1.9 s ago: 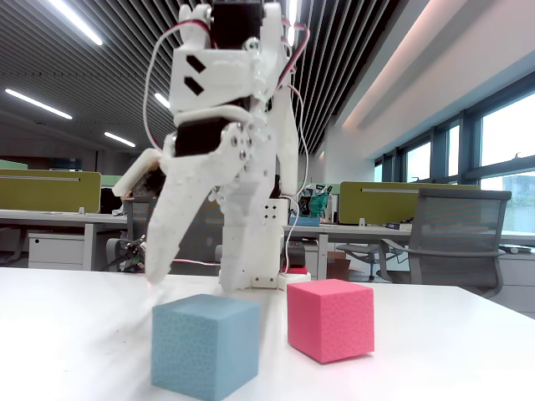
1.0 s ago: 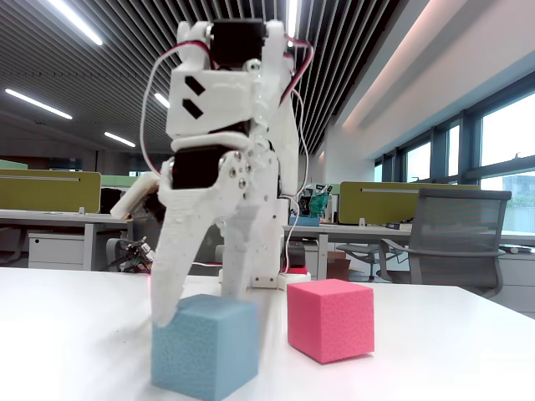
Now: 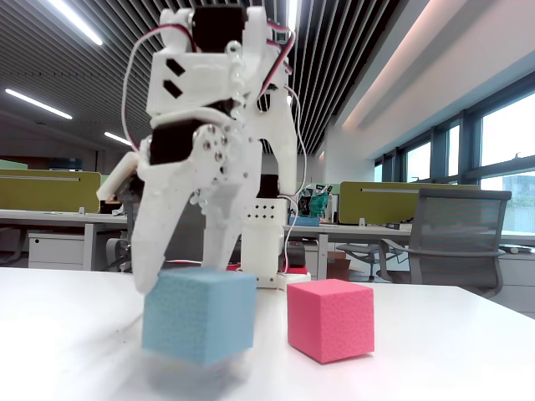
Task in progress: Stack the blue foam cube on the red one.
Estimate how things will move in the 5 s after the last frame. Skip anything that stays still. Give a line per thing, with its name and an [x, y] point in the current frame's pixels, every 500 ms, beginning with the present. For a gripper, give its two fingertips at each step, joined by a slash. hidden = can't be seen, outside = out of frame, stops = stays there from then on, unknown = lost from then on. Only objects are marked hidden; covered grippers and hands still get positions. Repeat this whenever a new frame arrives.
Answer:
blue foam cube: [199, 314] [255, 192] [312, 150] [320, 196] [323, 234] [320, 254] [318, 258] stops
white robot gripper: [144, 292]/[212, 289] [209, 171]/[261, 190] [279, 125]/[306, 151] [291, 178]/[310, 194] [295, 218]/[311, 228] [292, 241]/[308, 246] [284, 222]/[306, 240] [283, 199]/[305, 225] [287, 141]/[299, 201] [285, 112]/[297, 164] [281, 119]/[290, 171]

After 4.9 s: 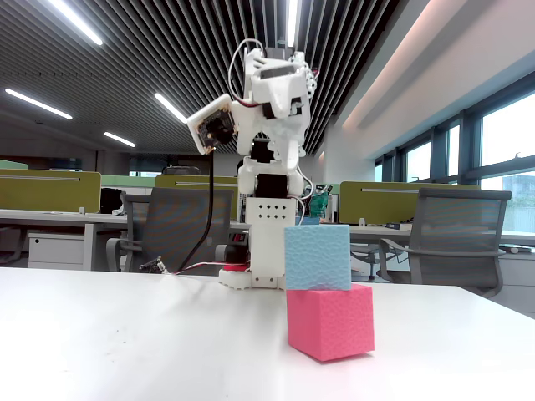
white robot gripper: [282, 117]/[291, 170] [276, 128]/[285, 179] [270, 138]/[280, 188] [264, 149]/[274, 197] [264, 147]/[274, 196] [262, 149]/[272, 197] [260, 140]/[271, 190] [263, 136]/[274, 186] [264, 140]/[274, 188] [263, 143]/[273, 189] [258, 139]/[270, 185]

